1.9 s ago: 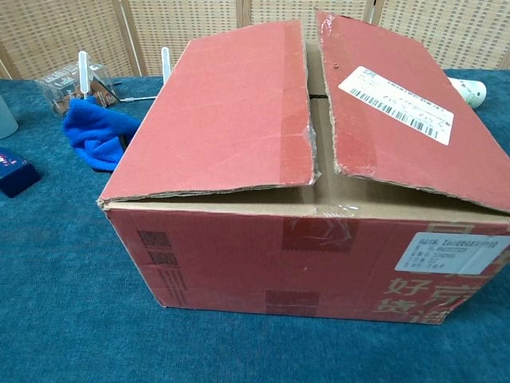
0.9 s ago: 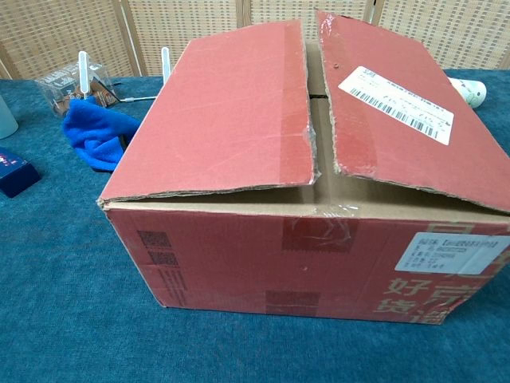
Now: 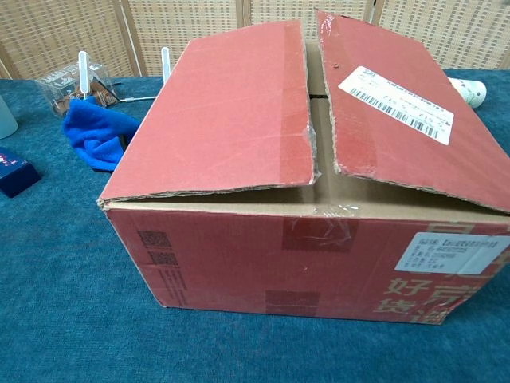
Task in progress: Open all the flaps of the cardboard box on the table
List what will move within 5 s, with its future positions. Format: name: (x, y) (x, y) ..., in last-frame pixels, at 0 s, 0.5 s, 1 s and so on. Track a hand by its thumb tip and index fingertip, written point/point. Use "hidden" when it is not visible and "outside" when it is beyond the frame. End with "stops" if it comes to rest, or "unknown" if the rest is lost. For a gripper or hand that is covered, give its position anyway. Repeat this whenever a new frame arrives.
right robot hand: outside (508, 184)/(412, 34) (474, 189)/(356, 38) (422, 195)/(295, 51) (392, 202)/(273, 56) (371, 192)/(262, 55) (384, 141)/(273, 28) (413, 106)/(308, 5) (456, 75)/(371, 0) outside outside

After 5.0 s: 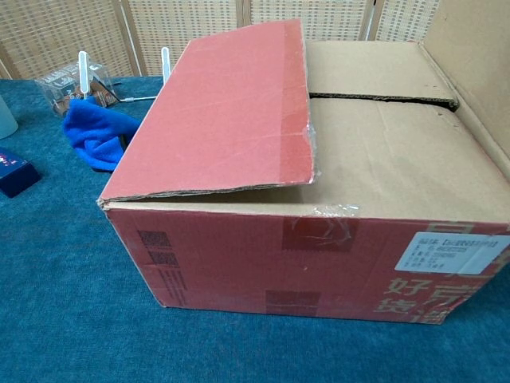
left robot hand: outside outside outside outside outside outside (134, 92)/(219, 0) (230, 89)/(324, 31) (339, 141)/(407, 89) (372, 176)/(414, 131) (382, 187)/(376, 140)

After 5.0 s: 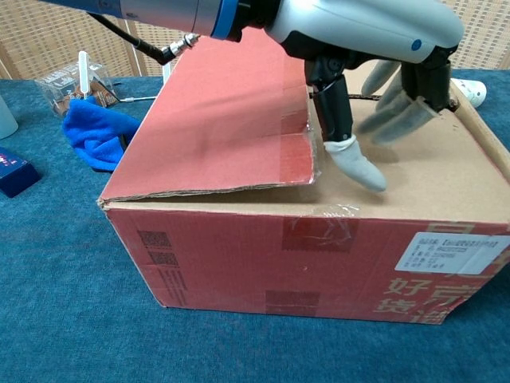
red cardboard box: (314, 179) (314, 179) (314, 179) (314, 179) (313, 178) (304, 176) (292, 172) (288, 172) stops
left robot hand: (382, 187)/(376, 140) (378, 182)/(347, 121) (353, 178)/(349, 129) (355, 174)/(332, 132) (347, 137)/(311, 94) (322, 103)/(279, 54) (263, 49)/(225, 9) outside outside (249, 38)/(307, 0) (333, 145)/(358, 100)

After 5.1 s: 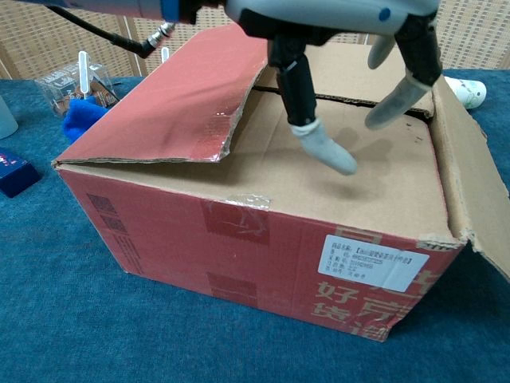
red cardboard box: (288, 172) (288, 172) (288, 172) (288, 172) (288, 172) (288, 172) (288, 172) (288, 172) (284, 170) (274, 169) (268, 166)
left robot hand: (352, 169)/(370, 124) (345, 194)/(333, 135) (331, 187)/(300, 113) (308, 164)/(273, 88) (295, 152)/(256, 78) (297, 146)/(260, 77) (300, 174)/(292, 124) (288, 171)/(248, 97) (276, 128)/(222, 56) (236, 102)/(187, 24) (194, 50)/(150, 0)

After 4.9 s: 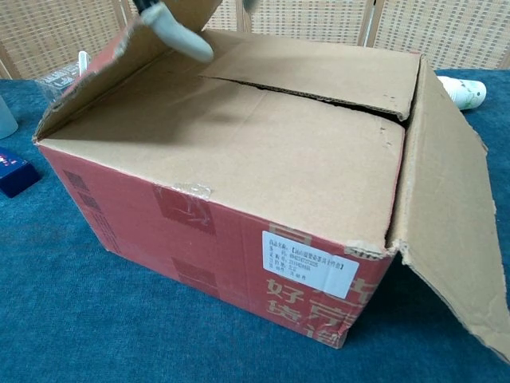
left robot hand: (210, 57)/(159, 0) (132, 23)/(115, 0) (74, 28)/(108, 0) (101, 25)/(163, 0) (131, 97)/(219, 18) (193, 97)/(276, 16) (242, 97)/(323, 15) (262, 86)/(336, 6) (269, 68)/(339, 0) outside outside

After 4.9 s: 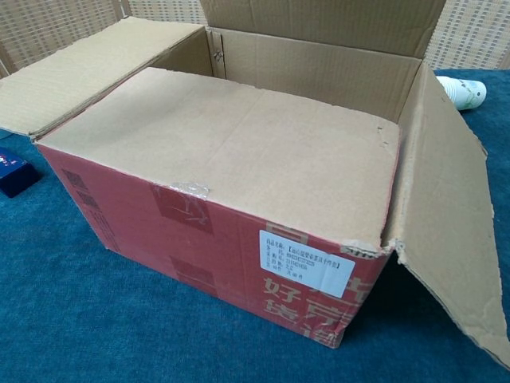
left robot hand: outside outside outside outside outside outside (264, 74)/(313, 42) (293, 78)/(313, 62) (305, 83)/(303, 79) (306, 95)/(294, 97) (321, 77)/(286, 95)

